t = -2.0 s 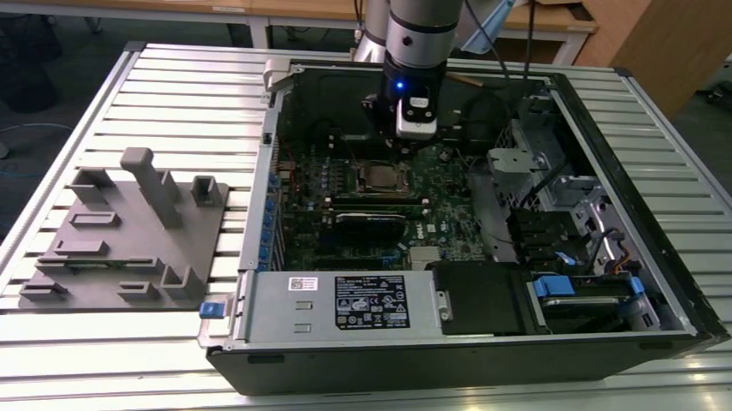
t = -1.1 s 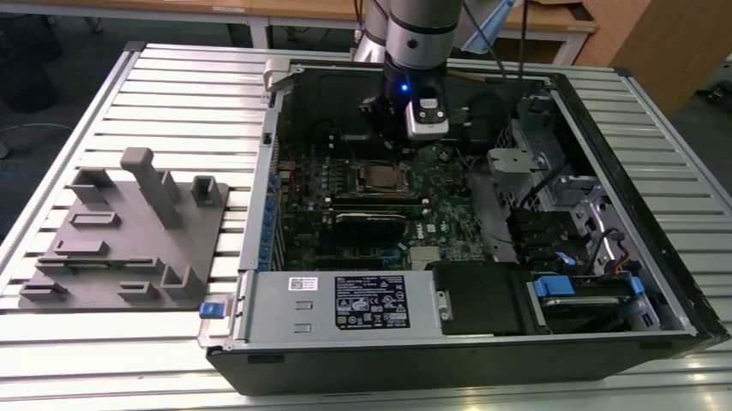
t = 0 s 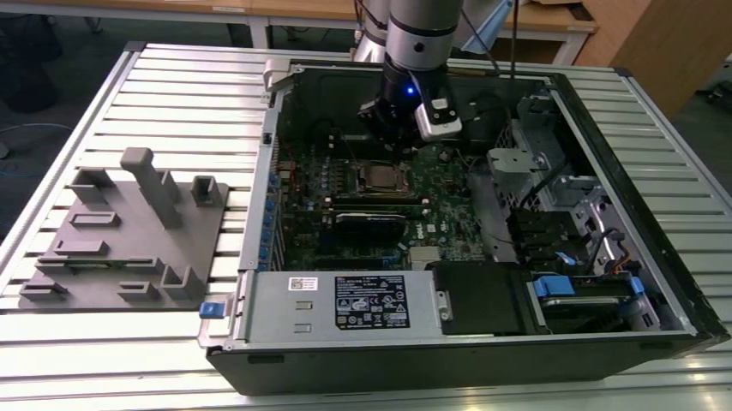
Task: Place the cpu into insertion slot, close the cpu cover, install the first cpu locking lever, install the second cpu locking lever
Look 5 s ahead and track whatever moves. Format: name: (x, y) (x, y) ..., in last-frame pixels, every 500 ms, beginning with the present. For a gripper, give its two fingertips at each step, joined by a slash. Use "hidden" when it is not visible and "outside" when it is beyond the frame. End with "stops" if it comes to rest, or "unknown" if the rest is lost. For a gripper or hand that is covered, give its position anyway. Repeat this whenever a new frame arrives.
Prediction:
gripper: (395, 169)/(395, 169) (395, 169)/(395, 169) (395, 170)/(394, 170) (389, 171)/(389, 171) (387, 173)/(387, 173) (383, 174)/(383, 174) (379, 175)/(379, 175) (379, 175)/(379, 175) (379, 175)/(379, 175) (372, 175)/(372, 175) (368, 176)/(368, 176)

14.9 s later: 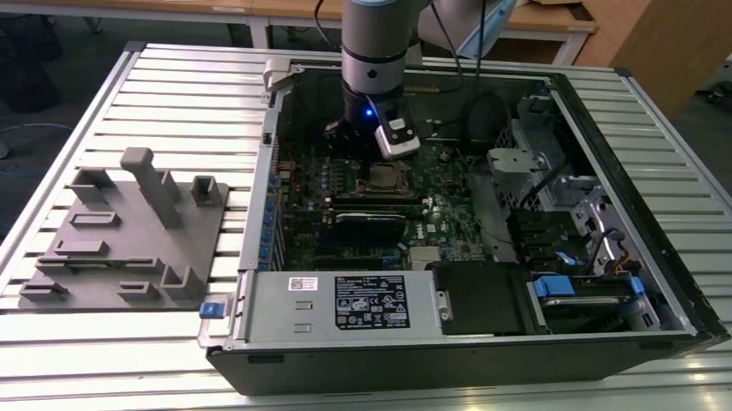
gripper: (365, 183)/(365, 183) (365, 183)/(365, 183) (365, 183)/(365, 183) (365, 183)/(365, 183) (365, 184)/(365, 184) (365, 184)/(365, 184) (366, 183)/(365, 183) (366, 179)/(366, 179) (366, 176)/(366, 176) (371, 176)/(371, 176) (380, 176)/(380, 176)

